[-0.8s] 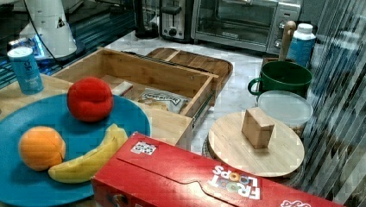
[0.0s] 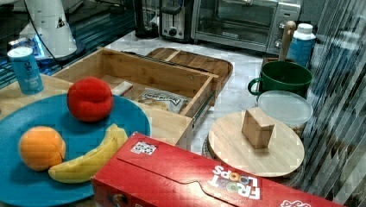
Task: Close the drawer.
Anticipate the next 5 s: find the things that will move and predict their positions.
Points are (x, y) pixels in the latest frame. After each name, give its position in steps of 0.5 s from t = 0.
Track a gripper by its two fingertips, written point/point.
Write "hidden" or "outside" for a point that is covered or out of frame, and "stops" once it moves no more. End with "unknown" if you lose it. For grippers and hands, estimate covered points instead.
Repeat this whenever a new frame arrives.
wooden drawer with black handle: (138, 87) (138, 87) (138, 87) (138, 87) (138, 87) (138, 87) (138, 87) (137, 89) (130, 95) (122, 101) (112, 110)
black robot gripper: outside outside outside outside (190, 27)/(193, 26) (182, 40)/(185, 39) (174, 53)/(177, 52) (166, 64)/(170, 63) (162, 70)/(165, 69) (157, 75)/(161, 75) (149, 84)/(153, 84)

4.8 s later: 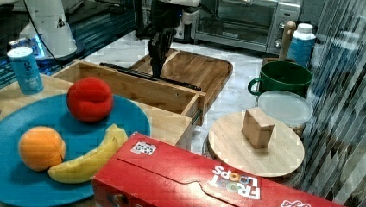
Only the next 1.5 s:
wooden drawer with black handle: (118, 104) (102, 119) (92, 129) (90, 131)
black robot gripper: (154, 79)/(158, 78) (141, 92)/(145, 92) (133, 100)/(137, 100) (132, 102)/(136, 101)

